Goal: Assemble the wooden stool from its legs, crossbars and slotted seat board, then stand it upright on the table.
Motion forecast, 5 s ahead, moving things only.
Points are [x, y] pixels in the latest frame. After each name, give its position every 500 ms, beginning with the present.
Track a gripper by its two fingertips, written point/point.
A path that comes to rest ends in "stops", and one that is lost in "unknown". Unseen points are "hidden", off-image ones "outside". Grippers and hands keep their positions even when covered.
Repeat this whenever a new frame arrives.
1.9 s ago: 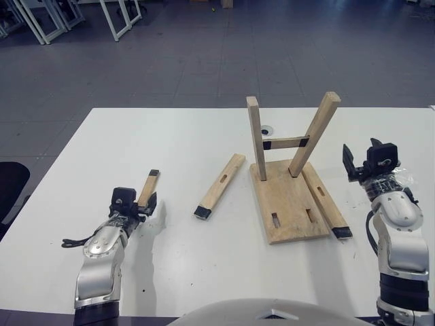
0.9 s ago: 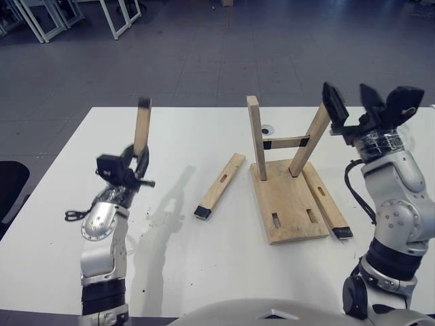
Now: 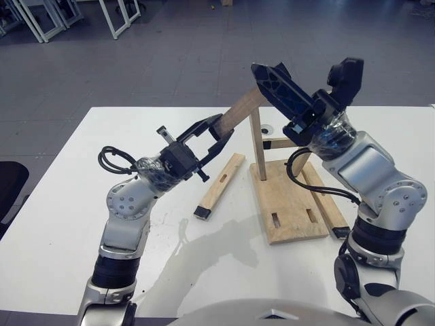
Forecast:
short wooden crossbar: [249, 103] [249, 104] [267, 119] [297, 144] [326, 169] [346, 175] [355, 172] [353, 173] [353, 173] [352, 173] [350, 162]
slotted wooden leg: [326, 198] [326, 198] [326, 198] [326, 198] [326, 198] [337, 197] [345, 194] [345, 194] [345, 194] [345, 194] [338, 184]
left gripper: [222, 114]/[234, 129] [221, 115]/[233, 130] [213, 124]/[226, 140] [200, 140]/[213, 154] [186, 156]/[201, 168] [184, 161]/[198, 172] [185, 161]/[200, 173] [185, 161]/[200, 172] [184, 163]/[199, 174] [183, 166]/[198, 177] [188, 162]/[202, 172]
right gripper: [252, 64]/[279, 65] [258, 76]/[275, 74] [276, 99]/[288, 94] [302, 127]/[313, 121] [328, 156]/[337, 148] [346, 163]/[354, 155] [353, 160]/[365, 152] [362, 113]/[376, 112] [386, 96]/[400, 96] [346, 193]/[370, 194] [332, 202]/[354, 201]

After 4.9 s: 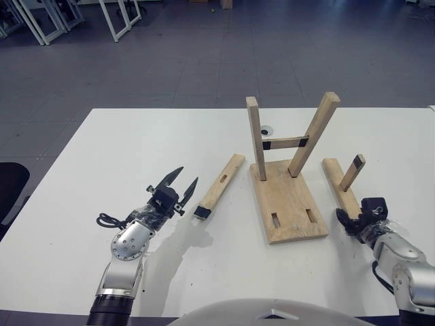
short wooden crossbar: [352, 173] [341, 120] [329, 66] [294, 68] [278, 90] [266, 100] [270, 135] [274, 169] [276, 174] [278, 180] [282, 184]
slotted wooden leg: [345, 194] [309, 142] [273, 90] [234, 101] [225, 126] [217, 131] [227, 155] [237, 179] [239, 179] [242, 179] [244, 183]
wooden stool seat with two attached legs: [289, 177] [289, 177] [289, 177] [289, 177] [289, 177] [288, 177] [281, 176] [275, 176] [273, 172] [271, 169] [272, 166]
left gripper: [183, 166]/[198, 177] [207, 144]/[219, 150] [232, 122]/[241, 122] [247, 122]/[259, 122] [243, 128]/[257, 133] [234, 133]/[247, 139] [240, 156]/[252, 165] [245, 179]/[256, 190] [246, 179]/[256, 192] [248, 179]/[256, 194] [254, 182]/[259, 198]
right gripper: [337, 209]/[360, 208] [313, 174]/[331, 171] [288, 139]/[302, 135] [262, 149]/[273, 139] [262, 173]/[270, 160] [275, 196]/[278, 179] [286, 196]/[294, 181] [297, 196]/[309, 183] stops

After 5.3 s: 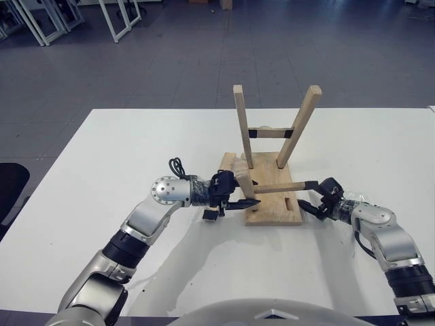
short wooden crossbar: [284, 187] [284, 187] [283, 187] [283, 185] [283, 180] [285, 182] [288, 187] [288, 187] [283, 189] [281, 190] [248, 190]
slotted wooden leg: [246, 185] [246, 185] [246, 184] [246, 183] [248, 180] [250, 184] [253, 191] [253, 191] [247, 191] [243, 191] [209, 183]
slotted wooden leg: [220, 186] [220, 186] [219, 186] [219, 186] [218, 186] [218, 186] [218, 186] [218, 186] [206, 183] [136, 93] hidden
wooden stool seat with two attached legs: [272, 164] [272, 164] [269, 164] [266, 164] [263, 164] [262, 164] [262, 164] [262, 164] [261, 166] [260, 166] [250, 164]
left gripper: [258, 184]/[261, 201] [219, 187]/[223, 213] [250, 162]/[258, 191] [275, 130]/[287, 159] [252, 88]/[269, 111] [225, 109]/[243, 127] [198, 162]/[217, 174] [203, 196]/[227, 199] [192, 201]/[209, 203] [124, 130]/[147, 130] outside
right gripper: [297, 200]/[310, 185] [297, 200]/[310, 186] [296, 200]/[310, 187] [296, 200]/[309, 187] [295, 199]/[309, 187] [296, 200]/[309, 188] [297, 202]/[311, 189] [297, 202]/[310, 189] [296, 210]/[308, 197] [294, 225]/[306, 210] [264, 228]/[274, 210]

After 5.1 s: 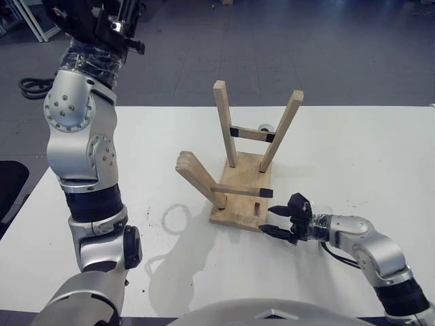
short wooden crossbar: [242, 190] [242, 190] [242, 190] [242, 190] [242, 190] [242, 190] [241, 190] [244, 174] [248, 157] hidden hidden
slotted wooden leg: [202, 181] [202, 181] [202, 181] [202, 181] [202, 181] [202, 181] [202, 180] [207, 162] [217, 144] [219, 140] [218, 139]
slotted wooden leg: hidden [277, 53] [314, 91] [342, 115] [370, 117] [301, 179] [288, 176] [283, 177] [280, 162] [278, 158] [276, 156]
wooden stool seat with two attached legs: [248, 164] [248, 164] [248, 164] [248, 164] [248, 164] [248, 164] [248, 164] [254, 154] [263, 142] [265, 140] [266, 139]
left gripper: outside [230, 87]/[249, 103] [245, 129]/[261, 149] [257, 158]/[270, 181] [139, 12]/[159, 12] [178, 173]/[196, 185] [185, 175]/[201, 188] [182, 160]/[198, 168] [231, 66]/[249, 98] [252, 82]/[264, 113] [267, 126]/[270, 151]
right gripper: [258, 227]/[268, 209] [301, 132]/[307, 116] [293, 144]/[291, 127] [290, 150]/[281, 132] [327, 132]/[331, 122] [272, 200]/[276, 185] [264, 196]/[266, 181] [259, 194]/[271, 179] [260, 179]/[272, 164] [259, 175]/[271, 160] [258, 173]/[271, 159]

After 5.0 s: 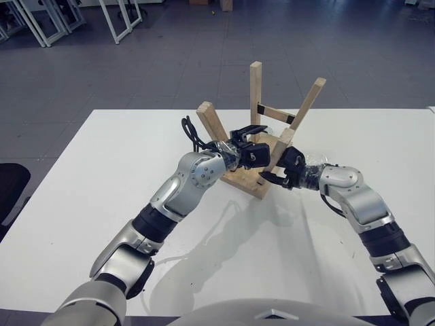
short wooden crossbar: hidden [249, 151] [249, 151] [250, 150] [252, 150] [250, 151] [245, 149] [230, 143] [211, 139] [209, 138] [212, 141]
slotted wooden leg: [218, 139] [220, 136] [220, 136] [222, 135] [224, 134] [221, 134] [218, 133] [210, 127] [200, 123] [199, 123] [210, 123]
slotted wooden leg: [276, 156] [277, 155] [277, 155] [280, 155] [283, 156] [280, 156] [274, 154] [252, 155] [220, 159] [217, 159] [209, 163]
wooden stool seat with two attached legs: [266, 139] [267, 138] [267, 138] [269, 137] [271, 136] [269, 137] [266, 137] [264, 138] [260, 141] [260, 142] [264, 150]
left gripper: [267, 126]/[270, 151] [247, 118]/[253, 140] [272, 73]/[277, 101] [227, 36]/[245, 50] [182, 0]/[212, 0] outside [232, 74]/[254, 92] [177, 3]/[211, 18] [141, 58]/[169, 65] [178, 154]/[192, 167] [184, 163]/[194, 177]
right gripper: [258, 173]/[271, 159] [259, 172]/[271, 158] [259, 172]/[271, 158] [278, 165]/[292, 151] [296, 158]/[312, 145] [292, 41]/[321, 34] [275, 107]/[296, 94] [273, 133]/[291, 119] [265, 164]/[279, 146] [293, 163]/[307, 150] [289, 167]/[302, 153]

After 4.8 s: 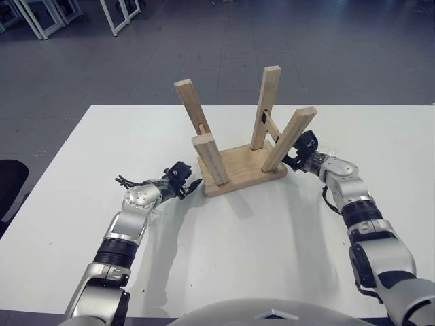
short wooden crossbar: [206, 137] [215, 143] [213, 145] hidden hidden hidden hidden hidden hidden hidden hidden
slotted wooden leg: [198, 122] [215, 123] [214, 125] hidden [210, 179] hidden hidden [179, 197] [179, 198] [179, 198] hidden
slotted wooden leg: [211, 159] [208, 164] [205, 165] [207, 162] [210, 153] [190, 146] [174, 153] [168, 168] [169, 169] [169, 170] [180, 158]
wooden stool seat with two attached legs: [258, 142] [266, 153] [265, 156] [268, 176] [270, 183] [248, 175] [235, 176] [233, 180] [234, 181] [235, 181] [237, 185]
left gripper: [190, 167]/[203, 178] [191, 161]/[198, 178] [211, 168]/[215, 184] [220, 176]/[225, 183] [217, 170]/[224, 163] [196, 162]/[202, 148] [173, 167]/[180, 156] [156, 179]/[164, 177] [173, 198]/[181, 209] [190, 217]/[198, 241] [184, 202]/[194, 224]
right gripper: [278, 155]/[292, 141] [293, 180]/[303, 164] [284, 190]/[291, 175] [284, 180]/[291, 173] [292, 164]/[297, 166] [307, 157]/[309, 163] [310, 168]/[313, 167] [296, 191]/[304, 176] [278, 195]/[289, 174] [260, 199]/[273, 171] [271, 218]/[280, 186]

